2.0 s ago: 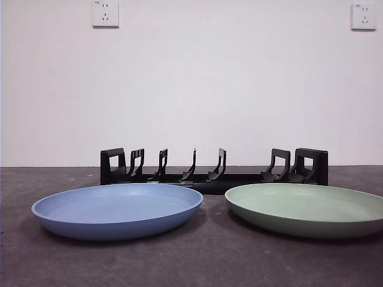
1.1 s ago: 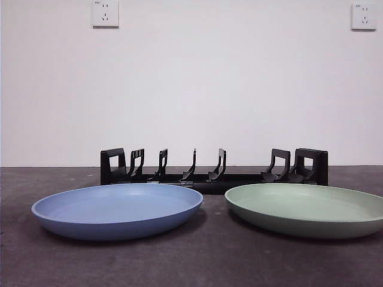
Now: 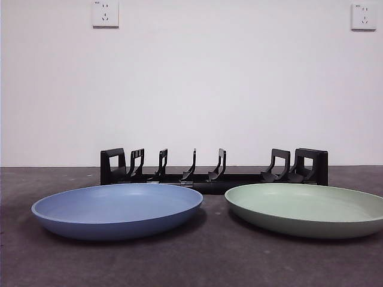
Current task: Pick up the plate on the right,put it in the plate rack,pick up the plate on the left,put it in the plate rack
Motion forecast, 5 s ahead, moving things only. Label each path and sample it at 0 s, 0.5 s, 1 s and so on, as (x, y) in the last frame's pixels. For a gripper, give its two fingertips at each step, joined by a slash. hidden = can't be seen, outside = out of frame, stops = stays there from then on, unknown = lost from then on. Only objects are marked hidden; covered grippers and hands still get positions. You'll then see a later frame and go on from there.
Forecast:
green plate: (311, 210) (311, 210) (311, 210) (311, 210) (311, 210) (311, 210) (311, 211) (310, 210) (298, 185) (277, 88) (255, 34)
left gripper: outside outside outside outside outside outside outside outside (129, 10)/(152, 0) (148, 39)/(171, 3) (178, 49)/(196, 14)
right gripper: outside outside outside (367, 45)/(382, 60) (359, 134)/(382, 143) (348, 190)/(382, 198) (359, 208)/(380, 211) (364, 206)/(372, 206) (355, 174)/(363, 176) (336, 81)/(343, 85) (317, 44)/(317, 56)

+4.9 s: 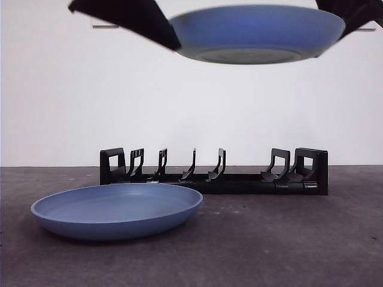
green plate: (256, 35) (248, 30) (241, 30) (237, 32) (229, 33) (204, 29) (169, 29) (162, 73) (159, 114) (155, 132) (155, 136)
left gripper: (178, 48)/(194, 15) (183, 50)/(203, 5) (197, 39)/(204, 14) (197, 39)/(200, 26) (202, 39)/(204, 29) (206, 38)/(207, 29) outside (171, 49)/(172, 45) (173, 86)/(174, 82) (170, 109)/(172, 105) (154, 111)/(175, 104)
right gripper: (318, 45)/(318, 57) (311, 40)/(309, 53) (305, 37)/(303, 51) (302, 36)/(300, 48) (289, 15)/(304, 27) (281, 0)/(308, 12) outside (285, 30)/(342, 63) (286, 69)/(343, 99) (281, 76)/(336, 104) (279, 76)/(334, 103)

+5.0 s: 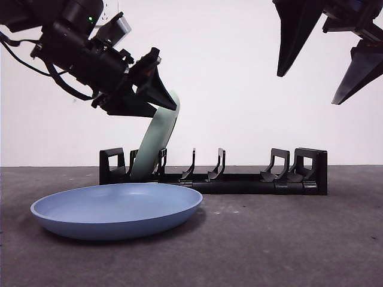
blue plate: (117, 211) (117, 211) (117, 211) (117, 211) (118, 190) (123, 85) (131, 25) (137, 26) (186, 11) (223, 20) (221, 64)
left gripper: (155, 115)/(176, 108) (124, 11)/(144, 0) outside outside outside (51, 39)/(90, 0) (66, 36)/(92, 0) (84, 30)/(90, 12) outside (242, 0)/(242, 0) (235, 42)/(236, 39)
right gripper: (280, 76)/(335, 103) (260, 70)/(313, 98) (185, 151)/(242, 171) (180, 195)/(211, 203) (187, 174)/(197, 177) (198, 79)/(200, 87) (207, 32)/(207, 44) (214, 31)/(216, 43) outside outside outside

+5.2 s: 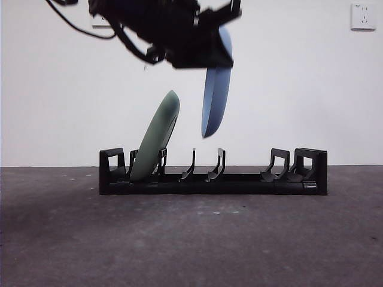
blue plate: (217, 82) (210, 123) (211, 134) (218, 138) stops
left gripper: (232, 67)/(233, 63) (224, 108)/(226, 105) (222, 119)/(228, 115) (209, 100)/(232, 94) (193, 39)/(217, 26) outside outside outside outside outside outside

